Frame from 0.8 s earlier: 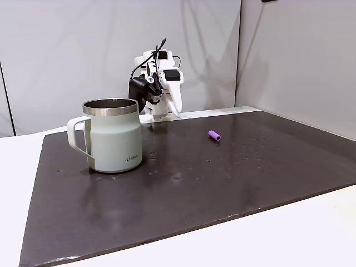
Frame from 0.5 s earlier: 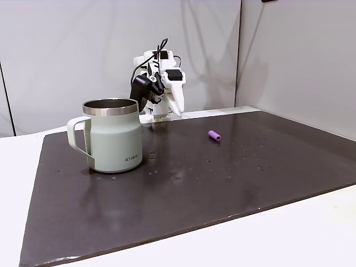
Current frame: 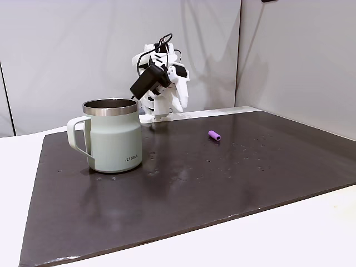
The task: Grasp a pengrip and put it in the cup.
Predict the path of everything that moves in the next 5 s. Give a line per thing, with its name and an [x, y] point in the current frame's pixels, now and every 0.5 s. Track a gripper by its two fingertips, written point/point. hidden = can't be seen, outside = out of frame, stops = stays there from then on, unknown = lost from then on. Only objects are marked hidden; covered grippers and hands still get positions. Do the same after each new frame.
purple pen grip: [214, 135] [214, 135] [214, 135] [214, 135] [214, 135] [214, 135] [214, 135] [210, 136] [207, 116] [186, 91] [149, 70]
white robot gripper: [182, 112]/[185, 107] [187, 105]/[193, 102] [195, 102]/[207, 100] [202, 109]/[222, 108] [204, 123]/[225, 124] [205, 136]/[225, 136] [205, 141]/[224, 140] [205, 139]/[215, 139] [203, 119]/[212, 118] [182, 94]/[190, 93] [144, 72]/[153, 70]

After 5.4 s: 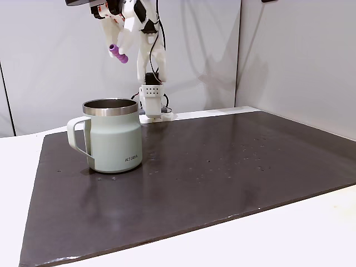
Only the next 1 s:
purple pen grip: [118, 53] [102, 76] hidden
white robot gripper: [112, 56]/[121, 53] [96, 78]/[105, 77] [93, 78]/[122, 71]

